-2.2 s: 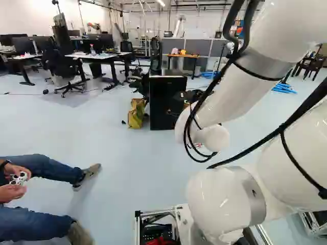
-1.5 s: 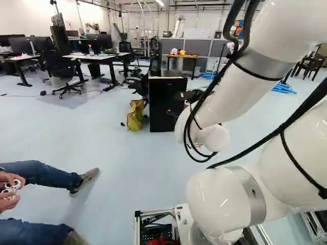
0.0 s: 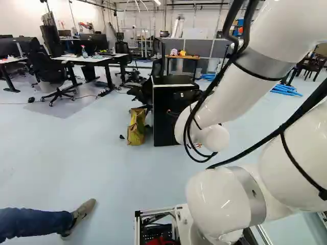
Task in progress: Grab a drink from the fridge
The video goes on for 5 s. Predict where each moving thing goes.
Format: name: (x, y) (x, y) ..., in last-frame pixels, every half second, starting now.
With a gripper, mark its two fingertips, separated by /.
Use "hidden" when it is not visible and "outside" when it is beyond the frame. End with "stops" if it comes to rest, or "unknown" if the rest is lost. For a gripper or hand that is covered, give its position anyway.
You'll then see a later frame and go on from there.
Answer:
black mini fridge door: (175, 116) (178, 120) (182, 124) (185, 128) (188, 132) (190, 134) (194, 136) (196, 137) stops

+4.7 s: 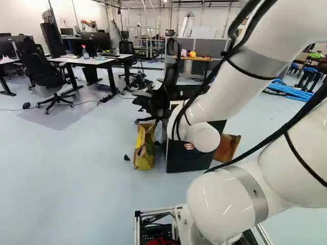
robot's right gripper: (169, 111)/(192, 113) (169, 110)/(192, 115) (167, 106)/(189, 112) (165, 105)/(186, 112) (162, 107)/(183, 113) (160, 108)/(181, 113) (161, 109)/(181, 115) (163, 110)/(182, 116) (166, 111)/(184, 118) (165, 109)/(183, 116) (166, 108)/(183, 115)

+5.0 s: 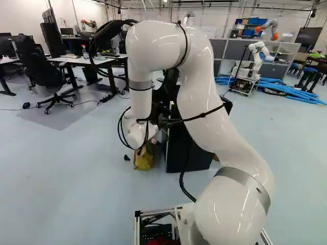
black mini fridge door: (196, 137) (196, 137) (196, 137) (196, 137) (196, 137) (197, 139) (197, 141) (198, 142) (199, 145) (201, 148) (205, 151)
robot's right gripper: (166, 108)/(183, 115) (167, 107)/(184, 115) (170, 107)/(186, 115) (172, 106)/(188, 115) (174, 106)/(190, 115) (176, 107)/(192, 116) (177, 109)/(194, 118) (180, 111)/(197, 120) (183, 114)/(201, 123) (187, 118)/(206, 127) (193, 123)/(214, 132)

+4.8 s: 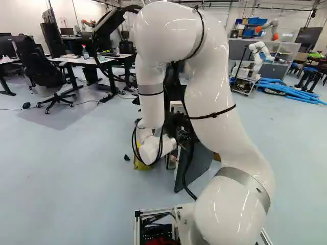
black mini fridge door: (203, 150) (208, 153) (214, 156) (220, 159) (226, 161) (231, 161) (234, 161) (238, 161) (243, 160) (248, 158) (251, 156)
robot's right gripper: (190, 121)/(210, 130) (199, 125)/(221, 135) (210, 130)/(233, 142) (222, 135)/(246, 149) (232, 138)/(253, 157) (239, 142)/(255, 165) (245, 140)/(255, 164) (252, 141)/(256, 165) (260, 141)/(258, 164) (267, 141)/(261, 162) (275, 136)/(269, 156)

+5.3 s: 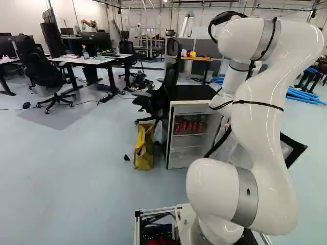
robot's right gripper: (278, 133)/(273, 153) (277, 130)/(274, 150) (274, 128)/(275, 149) (268, 125)/(278, 146) (257, 120)/(274, 139) (243, 116)/(264, 132) (228, 113)/(251, 125) (215, 109)/(238, 117) (201, 111)/(223, 116) (190, 115)/(210, 117) (181, 122)/(200, 121)

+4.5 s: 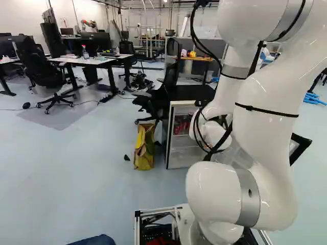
robot's right gripper: (190, 115)/(210, 117) (181, 122)/(200, 121) (180, 127)/(198, 126) (183, 130)/(200, 130) (182, 134)/(200, 134) (182, 137)/(199, 137) (182, 137)/(198, 137) (182, 135)/(197, 134) (182, 134)/(196, 132) (181, 132)/(194, 130) (180, 131)/(192, 127)

